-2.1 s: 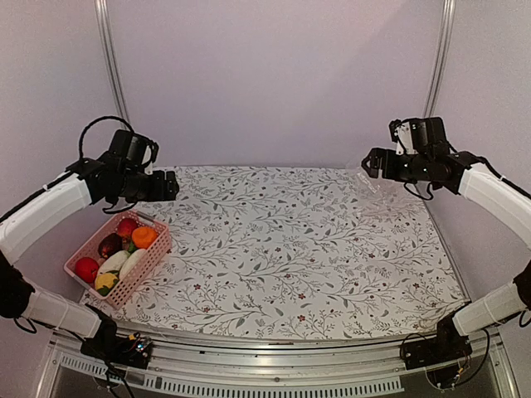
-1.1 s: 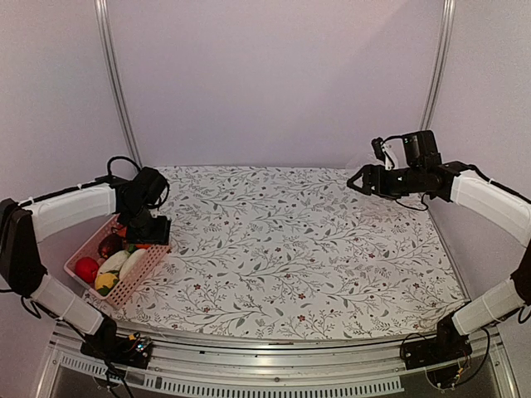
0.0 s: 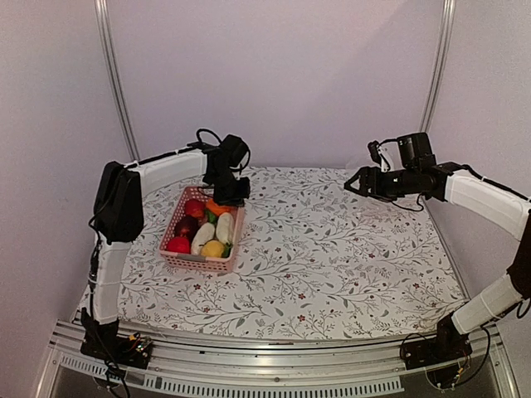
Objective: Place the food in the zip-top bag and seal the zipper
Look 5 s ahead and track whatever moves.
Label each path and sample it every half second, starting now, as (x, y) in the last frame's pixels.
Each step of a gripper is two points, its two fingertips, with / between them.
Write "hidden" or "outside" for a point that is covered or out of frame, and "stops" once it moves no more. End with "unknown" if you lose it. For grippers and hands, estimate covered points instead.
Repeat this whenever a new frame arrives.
pink plastic basket: (204, 231) (223, 221) (228, 218) stops
clear zip-top bag: (375, 184) (375, 184) (375, 184) (375, 184) (374, 183) (371, 181) (361, 182) (341, 193) (333, 206) (323, 211) (316, 211)
yellow peach: (212, 250) (234, 240) (240, 237) (240, 237) (240, 237) (240, 237) (240, 237) (240, 237) (240, 237) (240, 237) hidden
bright red tomato: (178, 247) (200, 238) (206, 235) (206, 235) (206, 235) (206, 235) (206, 235) (206, 235) (206, 235) (206, 235) hidden
dark red apple: (187, 228) (208, 217) (213, 214) (213, 214) (213, 214) (213, 214) (213, 214) (213, 214) (213, 214) (213, 214) hidden
red-orange apple: (194, 209) (214, 199) (219, 197) (219, 197) (219, 197) (219, 197) (219, 197) (219, 197) (219, 197) hidden hidden
orange fruit: (219, 207) (238, 199) (243, 197) (243, 197) (243, 197) (243, 197) (243, 197) (243, 197) (243, 197) hidden (243, 197)
robot's left gripper: (241, 206)/(242, 205) (251, 181)/(268, 175) (220, 162)/(237, 157) (210, 163)/(227, 159) (202, 171)/(220, 167) (196, 168)/(214, 164) (205, 171)/(223, 167) (277, 185)/(294, 187) (300, 205)/(316, 209) (311, 220)/(330, 228) (310, 233)/(331, 240)
robot's right gripper: (346, 186)/(363, 191) (373, 197)/(388, 205) (406, 209)/(413, 218) (404, 207)/(410, 215) (400, 205)/(404, 213) (396, 201)/(398, 205) (394, 185)/(395, 187) (364, 176)/(366, 178) (353, 187)/(359, 194) (339, 195)/(346, 204) (334, 212)/(341, 222)

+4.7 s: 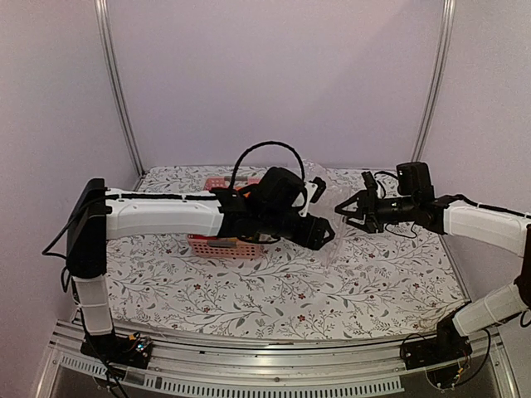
clear zip-top bag: (319, 211) (314, 211) (312, 208) (316, 201) (323, 198) (330, 189) (354, 155) (351, 171) (336, 195) (331, 201) (330, 201)
robot's left gripper: (312, 228)/(333, 236) (312, 235)/(331, 242) (323, 231)/(326, 232) (329, 212)/(329, 212) (330, 202)/(330, 202) (330, 189)/(330, 189) (316, 176)/(337, 181) (241, 182)/(270, 184) (228, 202)/(255, 203) (226, 225)/(251, 227) (231, 232)/(255, 234)
robot's right gripper: (336, 210)/(343, 219) (334, 212)/(341, 221) (336, 212)/(343, 222) (330, 195)/(343, 199) (346, 192)/(353, 193) (365, 188)/(365, 188) (383, 157)/(383, 157) (383, 150)/(383, 150) (331, 205)/(331, 205) stops

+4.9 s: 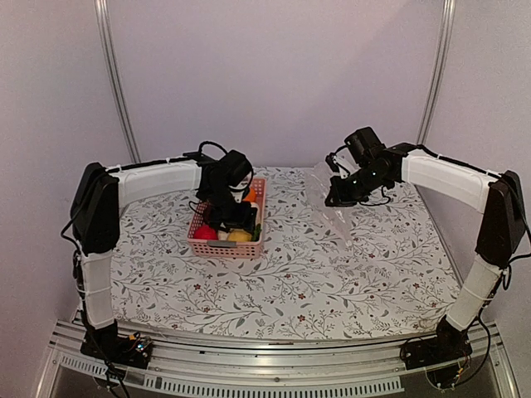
clear zip-top bag: (330, 201) (329, 200) (329, 199) (328, 197) (327, 192) (331, 197) (337, 202) (341, 197) (341, 195) (342, 196) (338, 184)
yellow peach: (240, 237) (241, 238) (249, 211) (266, 183) (298, 169) (299, 179) (303, 186) (324, 190) (334, 195) (343, 204) (338, 193)
robot's left gripper: (230, 231)/(254, 233) (231, 235)/(252, 237) (231, 223)/(248, 225) (256, 173)/(271, 170) (290, 165)/(301, 162) (286, 174)/(300, 172) (288, 180)/(305, 178) (290, 168)/(313, 165) (278, 163)/(298, 158) (293, 191)/(310, 186) (310, 178)/(310, 178)
robot's right gripper: (328, 204)/(328, 204) (327, 200)/(327, 200) (328, 201)/(328, 201) (326, 194)/(326, 194) (318, 189)/(318, 189) (314, 185)/(314, 185) (314, 185)/(314, 185) (328, 176)/(328, 176) (325, 175)/(326, 175) (325, 175)/(325, 175) (327, 165)/(327, 165)

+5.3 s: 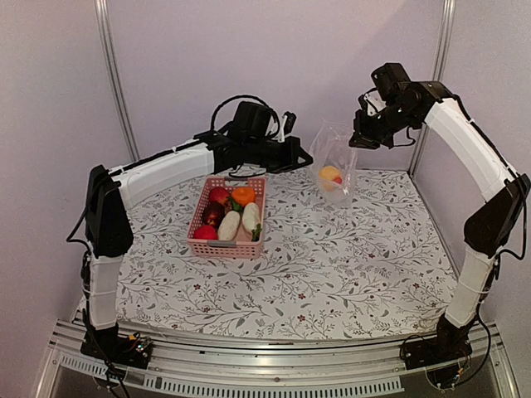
clear zip-top bag: (334, 164) (320, 175) (334, 164) (364, 187) (358, 197) (357, 197) (357, 197) (357, 197) (355, 197) (346, 193) (336, 193)
yellow peach: (330, 177) (307, 186) (329, 193) (381, 207) (382, 211) (382, 211) (382, 211) (382, 211) (379, 211) (367, 213) (355, 215)
bright red tomato: (206, 235) (206, 235) (206, 235) (206, 235) (206, 235) (207, 235) (209, 235) (215, 228) (245, 170) (284, 159) (306, 169)
robot's left gripper: (312, 162)/(312, 162) (323, 156)/(323, 156) (305, 141)/(322, 137) (241, 169)/(263, 168) (224, 208)/(245, 207) (209, 223)/(233, 227) (199, 232)/(224, 240) (206, 225)/(226, 231) (232, 173)/(252, 171) (291, 158)/(307, 155) (299, 171)/(316, 170)
robot's right gripper: (352, 145)/(352, 145) (355, 160)/(355, 160) (365, 146)/(365, 146) (373, 157)/(373, 157) (344, 181)/(344, 181) (343, 181)/(343, 181) (342, 183)/(342, 183) (342, 183)/(342, 183) (342, 183)/(342, 183) (333, 177)/(333, 177) (325, 171)/(325, 171)

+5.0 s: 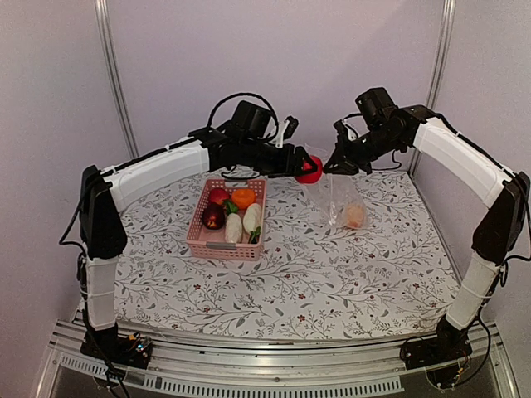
clear zip-top bag: (335, 193) (327, 205) (335, 193) (357, 191) (358, 193) (358, 195) (358, 195) (355, 197) (343, 193) (341, 197) (333, 200)
yellow peach: (354, 216) (341, 238) (345, 237) (361, 226) (380, 213) (382, 211) (382, 212) (379, 214) (365, 221) (360, 224) (353, 227)
bright red tomato: (308, 169) (330, 219) (341, 216) (359, 208) (367, 199) (368, 197) (368, 197) (365, 199) (352, 205) (347, 207) (340, 210)
dark red apple: (213, 216) (213, 216) (213, 216) (213, 216) (213, 216) (213, 216) (215, 209) (231, 166) (295, 148) (316, 174) (329, 218)
robot's left gripper: (299, 171)/(316, 170) (289, 161)/(315, 160) (253, 128)/(279, 124) (214, 191)/(240, 187) (210, 208)/(236, 210) (204, 211)/(228, 213) (206, 211)/(223, 213) (219, 156)/(236, 151) (291, 150)/(304, 147) (302, 164)/(320, 161) (292, 161)/(314, 158)
robot's right gripper: (324, 171)/(325, 171) (319, 162)/(319, 162) (344, 160)/(344, 160) (376, 151)/(376, 151) (347, 177)/(347, 177) (344, 180)/(344, 180) (344, 180)/(344, 180) (342, 183)/(342, 183) (331, 170)/(331, 170) (329, 169)/(329, 169) (324, 163)/(324, 163)

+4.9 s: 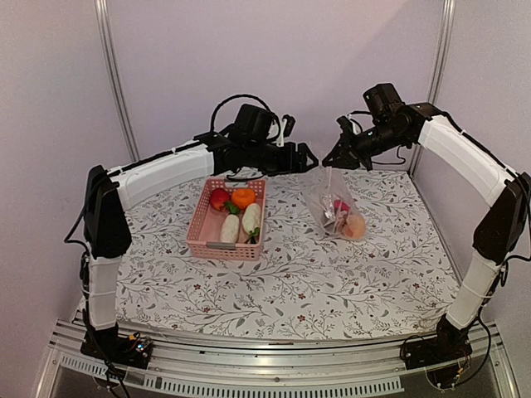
clear zip-top bag: (334, 201) (328, 193) (329, 199) (329, 195) (323, 195) (321, 195) (361, 174) (364, 194) (358, 199) stops
yellow peach: (353, 226) (348, 229) (349, 228) (346, 227) (339, 227) (336, 226) (374, 205) (384, 211) stops
bright red tomato: (340, 210) (336, 211) (336, 211) (334, 209) (327, 206) (320, 208) (361, 188) (371, 197) stops
dark red apple: (329, 217) (329, 221) (327, 221) (326, 220) (319, 217) (315, 217) (358, 198) (364, 211) stops
robot's left gripper: (295, 167)/(317, 163) (274, 144)/(297, 140) (296, 184)/(305, 183) (309, 169)/(310, 169) (310, 162)/(310, 162) (305, 163)/(311, 161) (258, 152)/(281, 150) (216, 185)/(238, 181) (213, 199)/(237, 194) (207, 202)/(230, 196) (209, 198)/(226, 194)
robot's right gripper: (324, 165)/(324, 165) (324, 163)/(324, 163) (329, 169)/(329, 169) (332, 167)/(336, 169) (323, 163)/(331, 167) (329, 162)/(329, 162) (381, 141)/(382, 141) (360, 169)/(360, 169) (341, 187)/(341, 187) stops

